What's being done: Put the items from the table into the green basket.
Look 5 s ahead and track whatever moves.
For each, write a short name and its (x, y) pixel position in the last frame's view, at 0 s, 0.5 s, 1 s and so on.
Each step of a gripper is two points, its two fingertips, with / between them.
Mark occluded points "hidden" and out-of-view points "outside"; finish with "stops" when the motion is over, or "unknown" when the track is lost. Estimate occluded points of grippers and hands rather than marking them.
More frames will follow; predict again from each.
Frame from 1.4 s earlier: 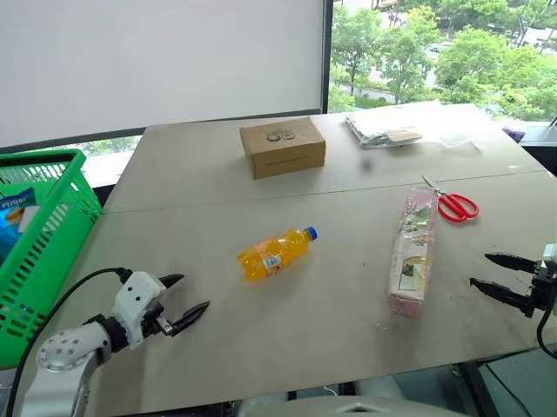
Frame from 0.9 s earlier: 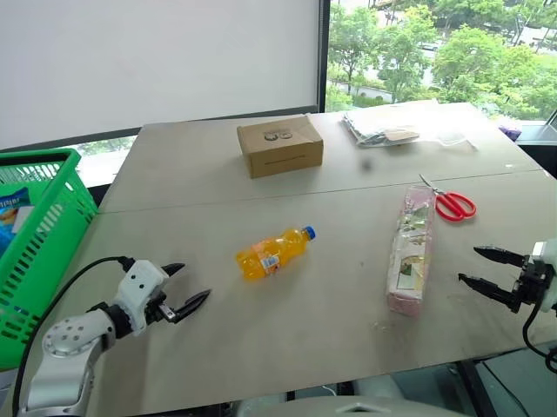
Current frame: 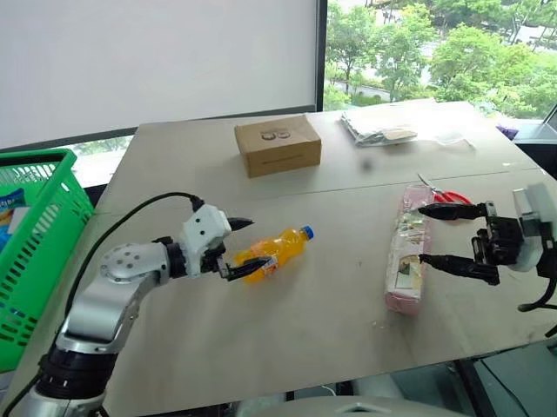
orange drink bottle: (272, 254) (270, 250) (214, 194) (68, 147) (1, 200) (4, 243) hidden hidden hidden hidden hidden
long pink package: (409, 249) (407, 249) (403, 247) (411, 252) (433, 268) (430, 268) (415, 260) (401, 251) (394, 246) (343, 193) (281, 164)
left gripper: (254, 222)/(272, 258) (258, 237)/(273, 266) (198, 203)/(228, 210) (64, 160)/(110, 150) outside (16, 169)/(40, 161) (99, 182)/(120, 191) (181, 195)/(201, 220) (232, 206)/(250, 242) (275, 201)/(294, 226) (301, 201)/(321, 217)
right gripper: (418, 209)/(419, 257) (415, 216)/(417, 262) (390, 211)/(390, 256) (332, 165)/(326, 209) (296, 164)/(293, 209) (311, 173)/(306, 213) (341, 190)/(339, 213) (370, 207)/(373, 214) (389, 217)/(394, 216) (340, 164)/(344, 161) (288, 134)/(285, 136)

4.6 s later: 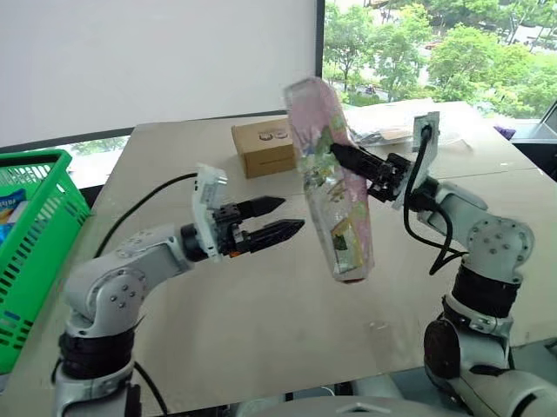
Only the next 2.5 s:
long pink package: (331, 179) (268, 160) (161, 90) (80, 86) (49, 135) (18, 183)
left gripper: (285, 200)/(305, 222) (305, 202)/(325, 215) (190, 148)/(209, 151) outside outside outside
right gripper: (327, 151)/(331, 147) (278, 130)/(273, 133) (317, 161)/(307, 185) (320, 160)/(312, 194) (318, 155)/(312, 191) (316, 150)/(312, 188)

